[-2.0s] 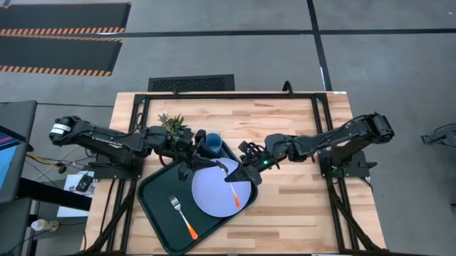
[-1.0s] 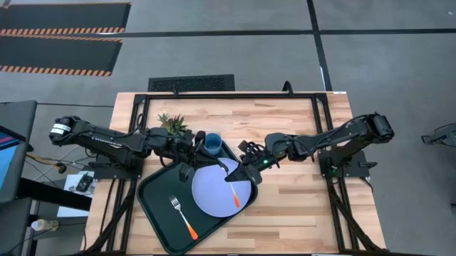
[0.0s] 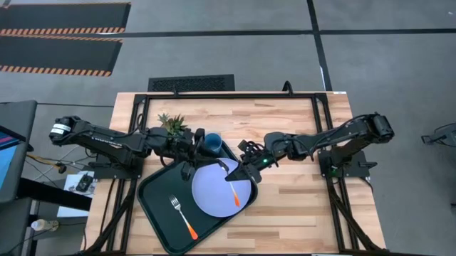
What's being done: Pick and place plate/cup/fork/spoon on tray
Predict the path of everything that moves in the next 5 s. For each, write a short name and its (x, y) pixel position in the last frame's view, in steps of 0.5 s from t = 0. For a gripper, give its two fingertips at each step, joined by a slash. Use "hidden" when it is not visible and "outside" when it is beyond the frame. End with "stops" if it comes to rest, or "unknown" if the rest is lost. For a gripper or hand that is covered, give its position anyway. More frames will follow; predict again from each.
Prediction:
spoon with orange handle: (229, 183) (224, 180) (219, 178) (208, 180) (179, 203) (175, 223) stops
robot's left gripper: (221, 156)/(220, 159) (227, 163)/(227, 163) (224, 158)/(224, 158) (200, 158)/(200, 158) (169, 184)/(169, 184) (165, 209)/(165, 209) (166, 210)/(166, 210) (165, 209)/(165, 209) (163, 208)/(165, 210) (166, 202)/(170, 204) (153, 141)/(152, 144)
robot's right gripper: (226, 180)/(226, 180) (228, 182)/(228, 182) (228, 184)/(228, 183) (235, 197)/(238, 193) (238, 205)/(241, 200) (237, 203)/(241, 199) (237, 203)/(241, 199) (237, 203)/(241, 199) (237, 203)/(241, 199) (233, 193)/(235, 189) (286, 153)/(276, 141)

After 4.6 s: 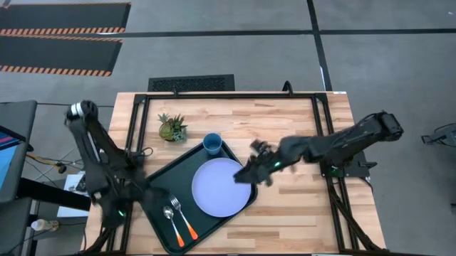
robot's left gripper: (168, 193)/(170, 195) (148, 138)/(146, 143) (121, 155)/(114, 161) (133, 188)/(125, 193) (139, 199)/(132, 204) (149, 198)/(144, 204) (138, 212)/(131, 216) stops
robot's right gripper: (234, 183)/(233, 180) (299, 144)/(288, 132) (308, 146)/(299, 135) (310, 151)/(303, 140) (289, 167)/(284, 156) (285, 170)/(281, 159) (283, 174)/(280, 164) stops

